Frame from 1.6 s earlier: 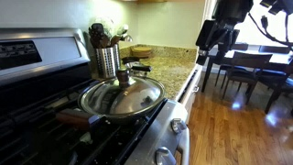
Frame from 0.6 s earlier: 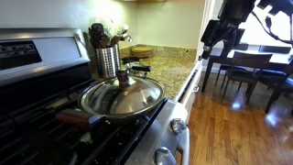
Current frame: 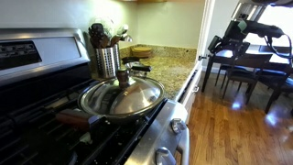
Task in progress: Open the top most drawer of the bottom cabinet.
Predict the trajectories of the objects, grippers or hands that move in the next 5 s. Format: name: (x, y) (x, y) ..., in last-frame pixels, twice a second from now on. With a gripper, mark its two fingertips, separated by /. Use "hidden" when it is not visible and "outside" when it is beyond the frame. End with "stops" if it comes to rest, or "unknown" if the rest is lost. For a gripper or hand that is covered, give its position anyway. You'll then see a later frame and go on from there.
gripper: (228, 64)/(211, 62) (228, 66)/(210, 64) (229, 66)/(212, 63) (227, 72)/(211, 69) (225, 74)/(209, 71) (220, 82)/(205, 79) (211, 84)/(197, 81) (207, 87)/(193, 83) (205, 88)/(192, 84) (204, 88)/(191, 84) (199, 87)/(191, 84)

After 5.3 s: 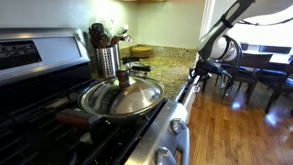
wooden spice drawer: (171, 94) (175, 95) (182, 96) (196, 100) (204, 102) (211, 103) (213, 104) stops
gripper: (196, 86)/(192, 84) (199, 86)/(195, 85) (208, 87)/(205, 86) (225, 91)/(221, 90) (244, 95)/(240, 94) (259, 94)/(245, 91) (250, 82)/(232, 78) (246, 84)/(228, 81) (252, 91)/(232, 89) (263, 98)/(242, 97) (270, 100)/(248, 100)

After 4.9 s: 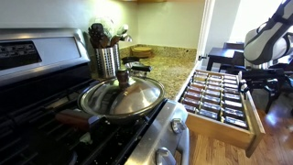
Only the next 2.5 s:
wooden spice drawer: (213, 104) (215, 104) (218, 105) stops
gripper: (268, 100)/(246, 99) (272, 99)/(249, 99) (279, 98)/(255, 99) (264, 83)/(242, 83) (243, 70)/(224, 68) (240, 69)/(222, 67)

